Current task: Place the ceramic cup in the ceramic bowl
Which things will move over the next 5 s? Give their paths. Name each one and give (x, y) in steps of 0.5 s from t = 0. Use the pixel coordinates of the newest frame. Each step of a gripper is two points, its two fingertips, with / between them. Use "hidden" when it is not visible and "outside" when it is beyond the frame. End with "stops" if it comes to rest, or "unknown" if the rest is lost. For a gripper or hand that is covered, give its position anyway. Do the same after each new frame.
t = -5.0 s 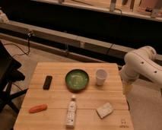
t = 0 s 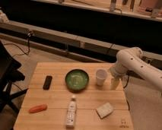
robot's right gripper: (112, 89)/(109, 73) (110, 89)/(107, 73) (109, 89)/(106, 73) (109, 88)/(105, 73) (108, 89)/(105, 74) (108, 89)/(105, 74) (108, 88)/(105, 74) (108, 88)/(104, 74) (108, 88)/(104, 73) stops

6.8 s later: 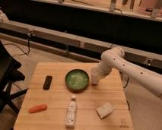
white cup: (96, 76) (94, 76) (92, 75) (90, 72) (86, 69) (78, 69) (73, 69) (74, 68) (73, 69) stops
robot's right gripper: (99, 79)/(98, 76) (96, 79)/(96, 76) (94, 79)/(93, 76) (93, 76)/(92, 73) (89, 73)/(88, 70) (81, 72)/(80, 69) (76, 73)/(76, 71) (79, 72)/(78, 71) (77, 73)/(77, 72) (76, 73)/(76, 72) (79, 74)/(78, 71)

